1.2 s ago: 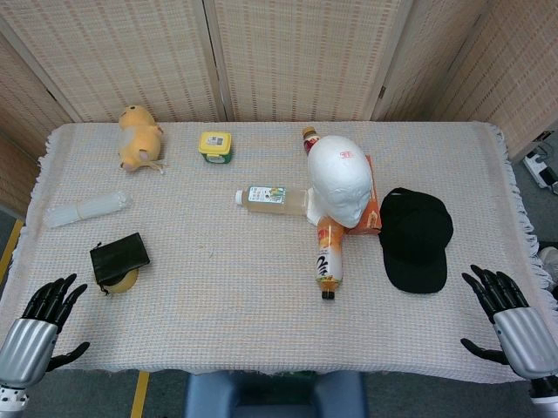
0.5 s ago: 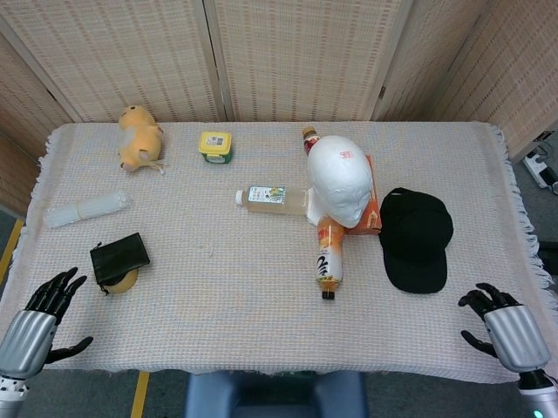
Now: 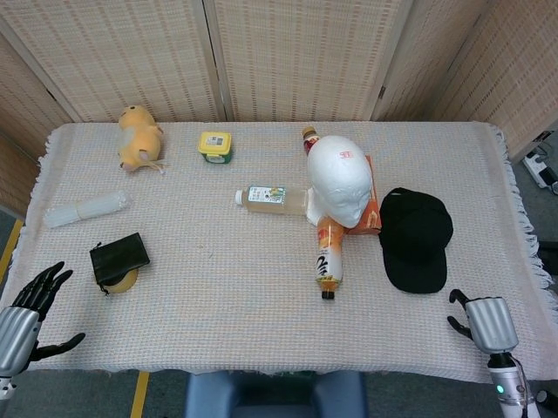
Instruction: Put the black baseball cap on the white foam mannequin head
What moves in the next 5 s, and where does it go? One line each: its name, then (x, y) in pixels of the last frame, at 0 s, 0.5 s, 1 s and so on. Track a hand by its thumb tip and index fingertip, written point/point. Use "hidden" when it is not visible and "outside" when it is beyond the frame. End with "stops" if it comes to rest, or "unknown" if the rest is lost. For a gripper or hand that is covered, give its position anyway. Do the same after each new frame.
black baseball cap: (416, 239) (416, 239) (416, 239) (416, 239) (416, 237) (418, 232) (424, 219) (435, 199) (430, 179) (394, 151) (349, 146)
left robot hand: (84, 334)/(71, 271) (83, 332)/(70, 268) (82, 330)/(67, 266) (78, 326)/(59, 261) (72, 321)/(48, 258) (67, 317)/(39, 255) (65, 314)/(36, 253) (65, 313)/(35, 253) (64, 311)/(34, 251) (59, 307)/(28, 248) (54, 304)/(19, 246)
right robot hand: (448, 317)/(452, 301) (439, 303)/(441, 279) (425, 299)/(431, 277) (419, 294)/(424, 273) (416, 290)/(423, 268) (419, 282)/(427, 260) (432, 265)/(439, 248) (440, 239)/(450, 230) (429, 204)/(441, 195) (390, 169)/(402, 157) (336, 169)/(345, 159)

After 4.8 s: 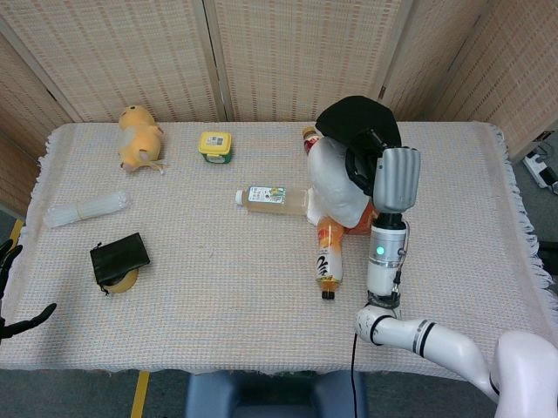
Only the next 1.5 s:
black baseball cap: (360, 133) (333, 165) (341, 177) (343, 178)
right robot hand: (350, 152)/(363, 142) (315, 196)/(317, 185) (330, 213)/(331, 191) (348, 225)/(346, 167)

